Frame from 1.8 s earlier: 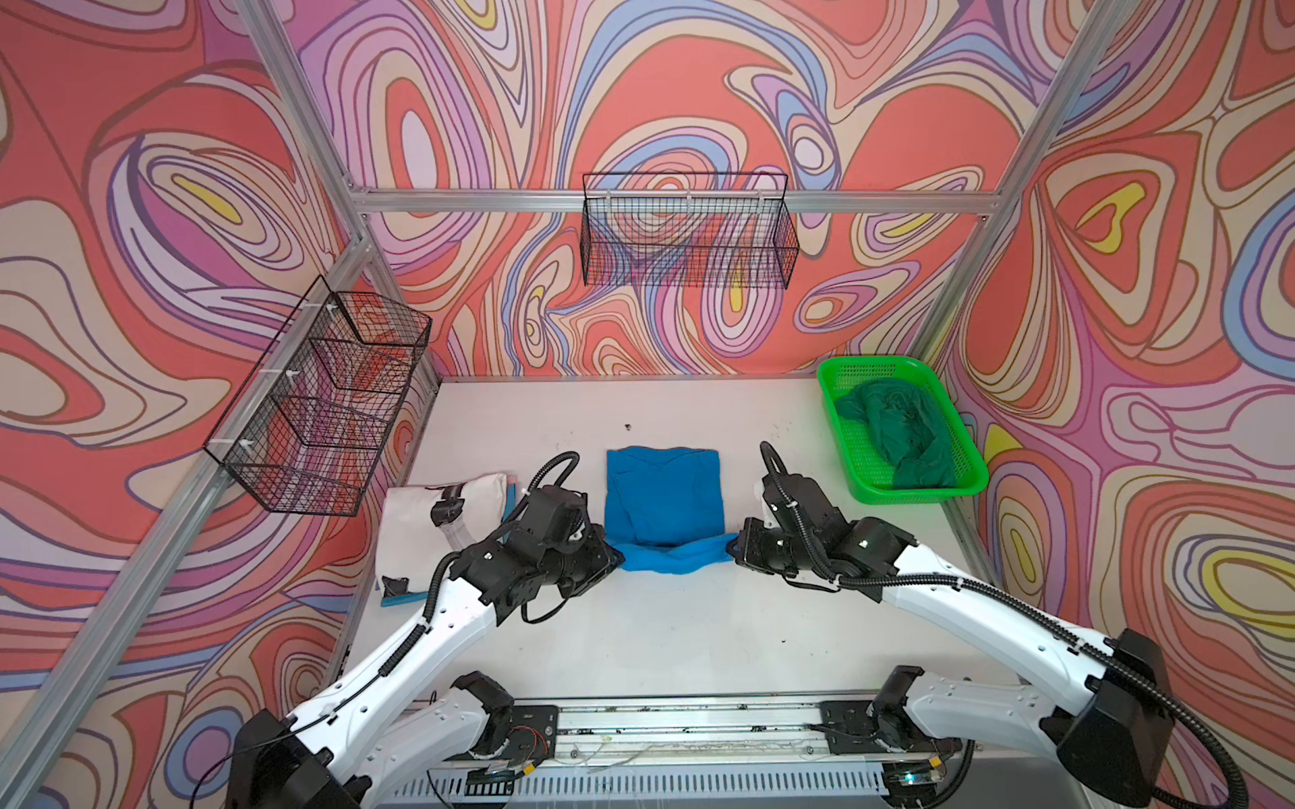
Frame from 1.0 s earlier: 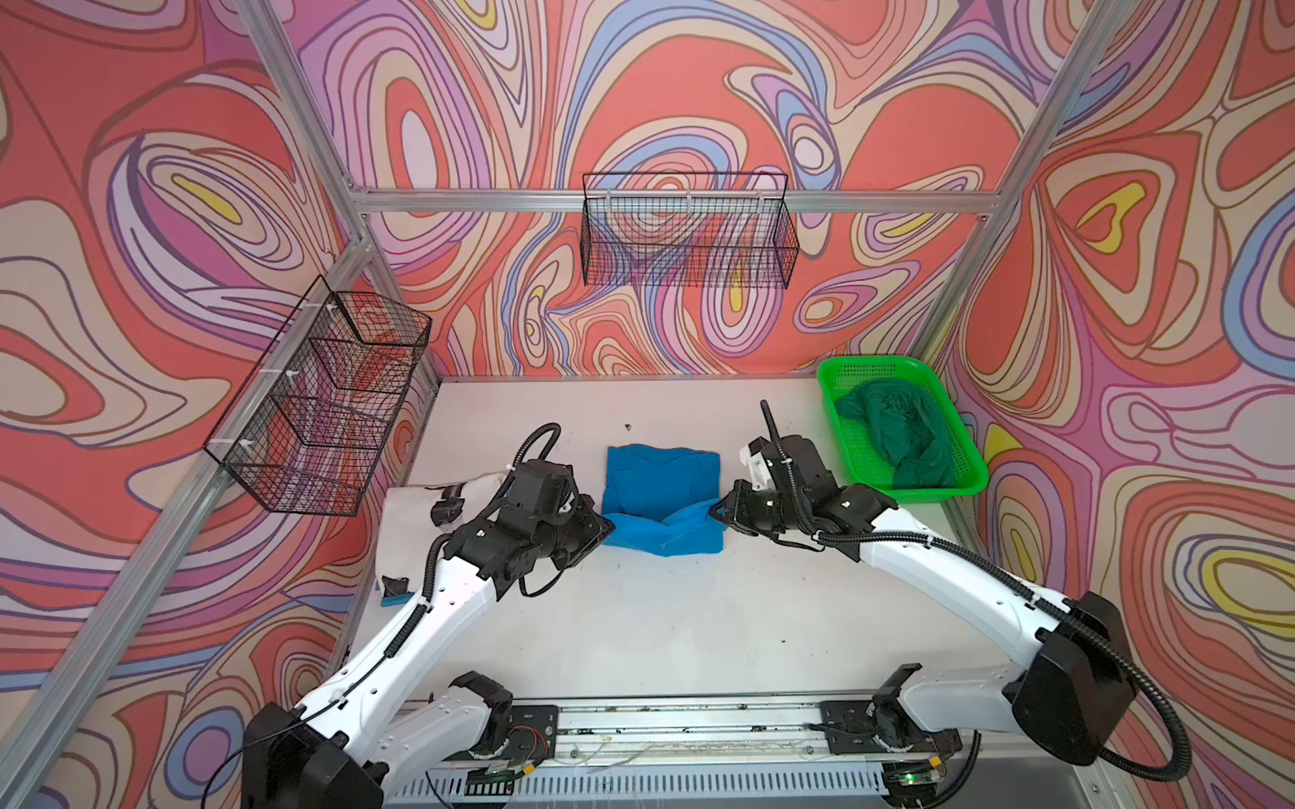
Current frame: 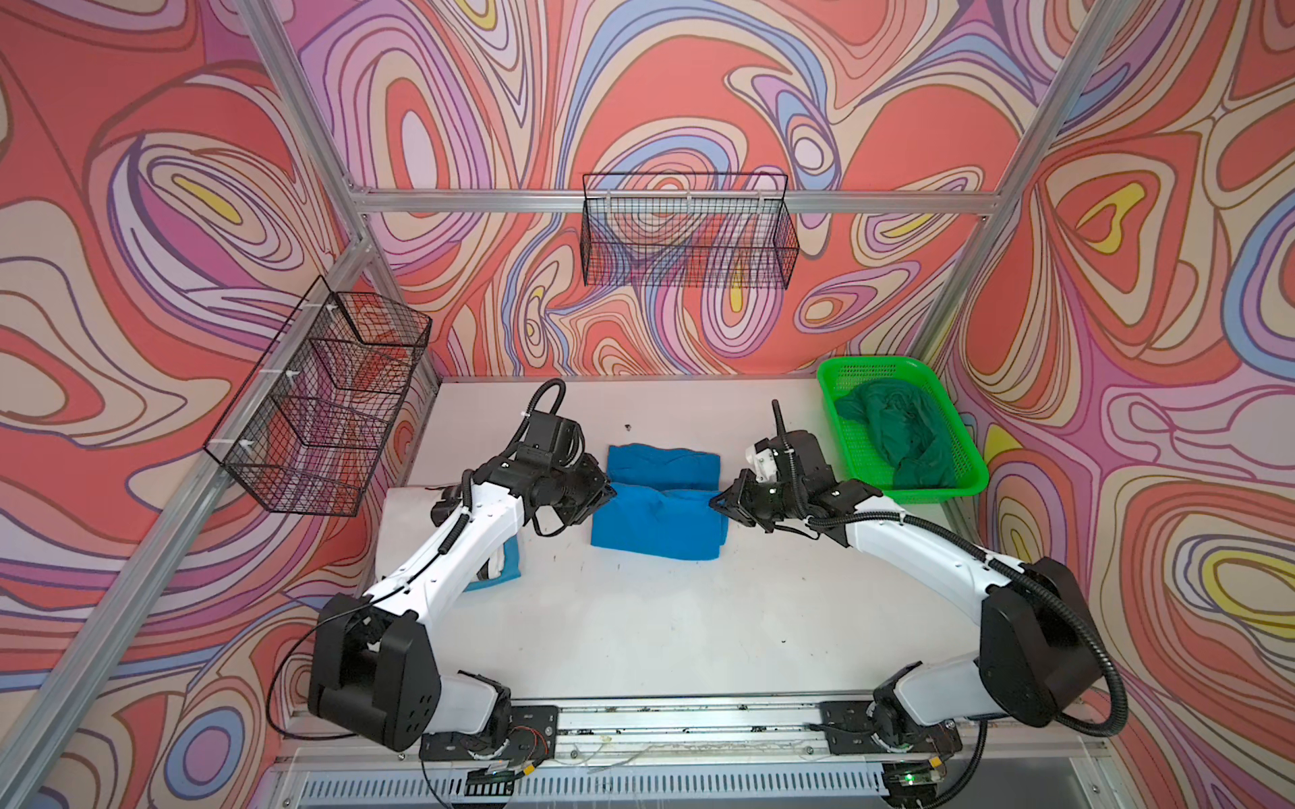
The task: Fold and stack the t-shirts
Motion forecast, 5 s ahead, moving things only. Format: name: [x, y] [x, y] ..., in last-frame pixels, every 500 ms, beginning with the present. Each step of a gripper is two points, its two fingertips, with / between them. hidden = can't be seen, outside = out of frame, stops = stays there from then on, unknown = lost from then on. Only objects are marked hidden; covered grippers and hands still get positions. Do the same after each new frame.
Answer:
blue t-shirt: [662, 502] [660, 500] [659, 497] [658, 490] [658, 480] [660, 473] [663, 485] [665, 509] [666, 513] [664, 502] [664, 502]
robot's left gripper: [612, 495]/[614, 493] [614, 476]/[616, 474] [616, 463]/[618, 462] [618, 449]/[620, 447] [623, 432]/[625, 430] [631, 427]/[633, 425] [628, 462]/[629, 461] [625, 510]/[627, 508] [621, 481]/[623, 479] [614, 477]/[624, 467] [607, 463]/[625, 445]
robot's right gripper: [711, 503]/[711, 503] [713, 499]/[713, 499] [712, 484]/[712, 484] [711, 473]/[711, 473] [710, 464]/[710, 464] [714, 462]/[714, 462] [716, 471]/[716, 471] [717, 505]/[717, 505] [710, 478]/[710, 478] [704, 471]/[709, 477] [706, 460]/[716, 469]

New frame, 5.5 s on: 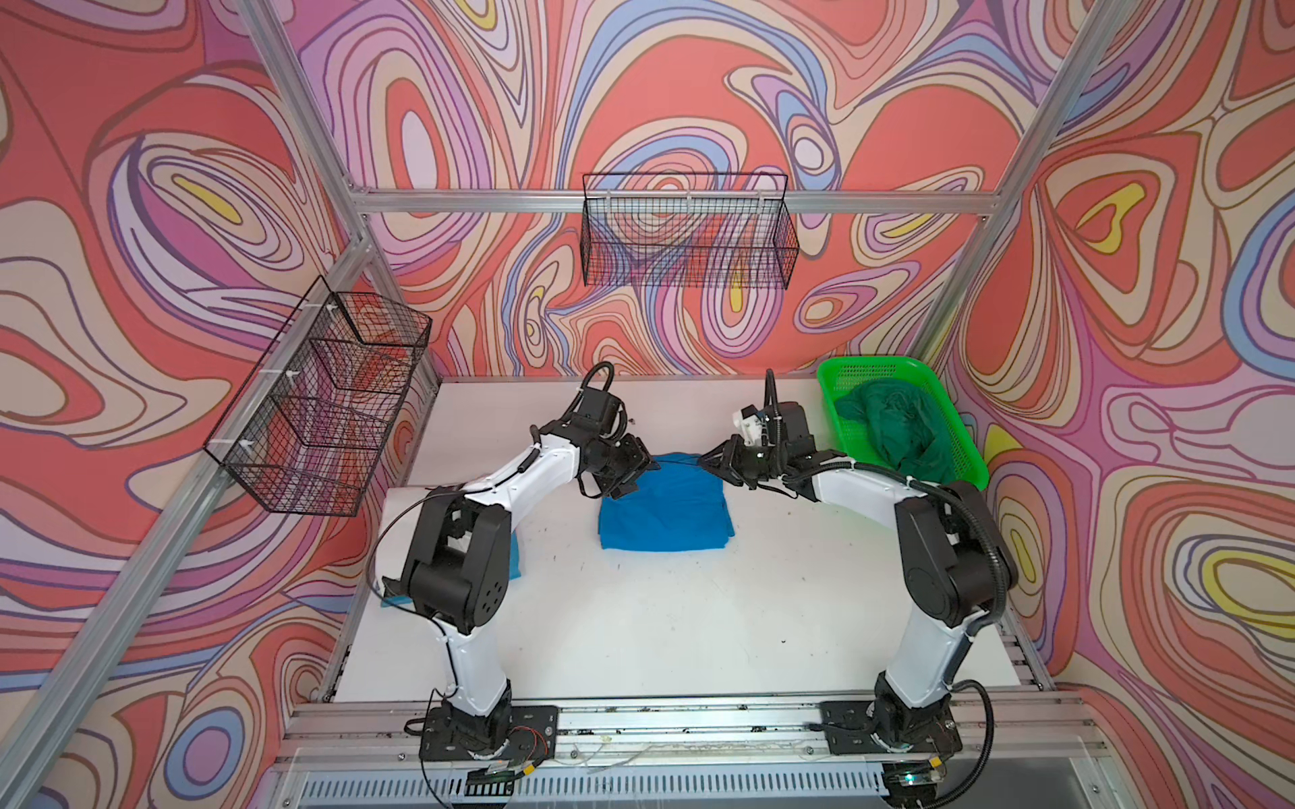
blue t-shirt: [664, 502] [664, 502] [664, 502] [664, 502] [664, 502] [664, 502] [664, 516] [665, 541] [666, 560] stops
robot's left gripper: [639, 485]/[659, 467] [635, 476]/[654, 459] [632, 471]/[650, 453] [644, 506]/[661, 484] [642, 529]/[657, 507] [620, 513]/[637, 489] [619, 539]/[635, 516] [617, 601]/[639, 579] [587, 580]/[626, 550] [572, 583]/[616, 560] [578, 592]/[619, 571]
robot's right gripper: [699, 460]/[703, 464] [689, 468]/[692, 471] [685, 455]/[693, 461] [681, 500]/[688, 506] [686, 526]/[693, 533] [692, 500]/[700, 506] [697, 522]/[705, 528] [713, 574]/[722, 580] [730, 531]/[752, 538] [734, 556]/[770, 561] [723, 560]/[751, 565]

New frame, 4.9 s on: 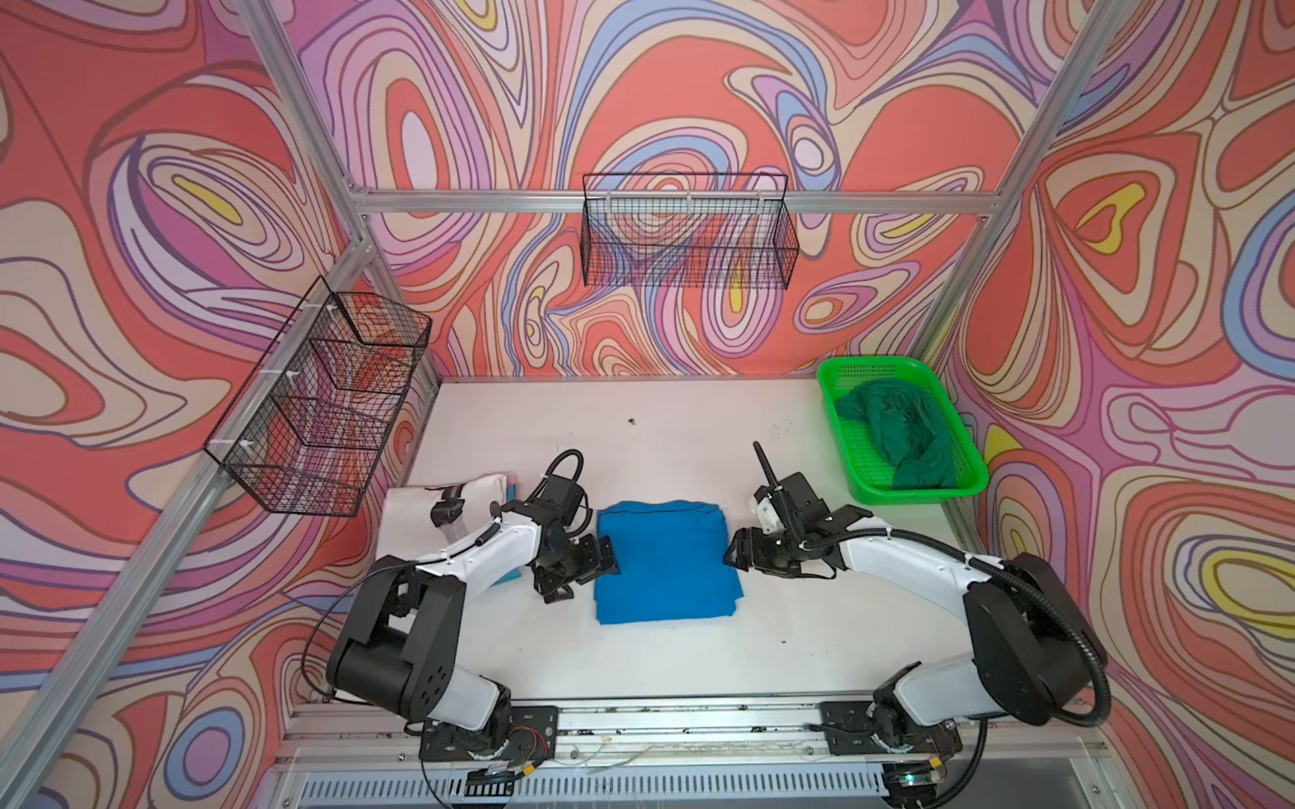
blue t-shirt: [666, 560] [666, 560] [666, 560] [666, 562] [662, 558] [617, 536] [541, 513] [486, 527] [471, 532] [465, 534] [459, 536]
robot's left gripper: [576, 594]/[618, 572] [589, 587]/[625, 571] [607, 579]/[631, 570] [627, 569]/[644, 561] [642, 562]/[645, 561] [602, 525]/[605, 524] [503, 498]/[507, 496] [445, 500]/[449, 498] [424, 507]/[428, 505] [415, 513]/[419, 511] [409, 523]/[428, 511]
robot's right gripper: [724, 560]/[753, 565] [719, 558]/[743, 562] [701, 550]/[721, 554] [684, 558]/[698, 564] [683, 565]/[683, 565] [631, 513]/[632, 514] [528, 499]/[529, 499] [484, 520]/[485, 520] [469, 509]/[471, 510] [467, 520]/[468, 520] [468, 522]/[470, 522]

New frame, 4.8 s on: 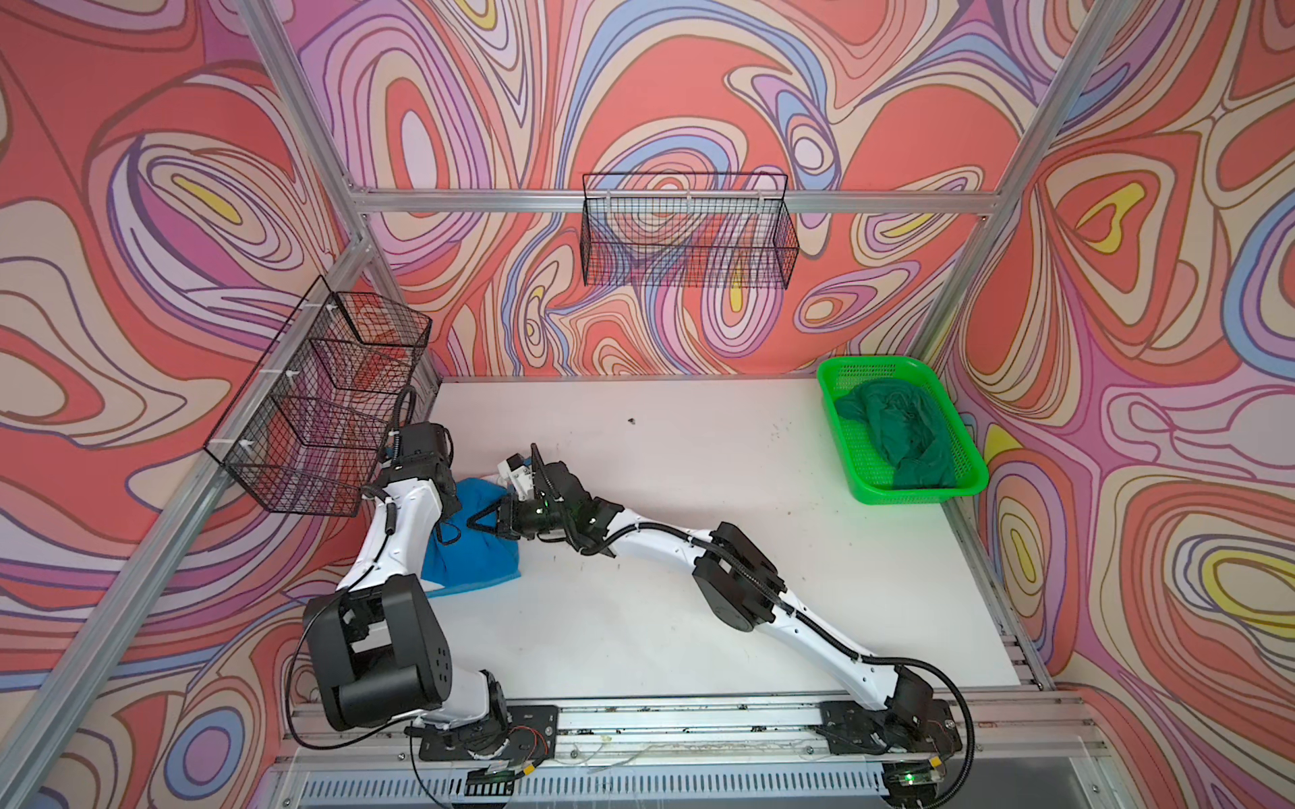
robot's left gripper: [413, 520]/[418, 517] [406, 526]/[443, 502] [407, 528]/[458, 495] [410, 517]/[461, 485] [423, 501]/[475, 470] [465, 504]/[515, 483] [450, 518]/[501, 498] [452, 514]/[501, 496] [465, 504]/[514, 491] [481, 496]/[530, 489] [481, 496]/[530, 489]
robot's right gripper: [468, 522]/[469, 522] [470, 522]/[471, 523] [470, 522]/[471, 522] [482, 513]/[500, 518] [548, 459]/[571, 463] [757, 403]/[811, 408] [833, 455]/[890, 468] [842, 467]/[893, 484] [842, 473]/[891, 489] [835, 461]/[882, 474] [830, 459]/[877, 470]

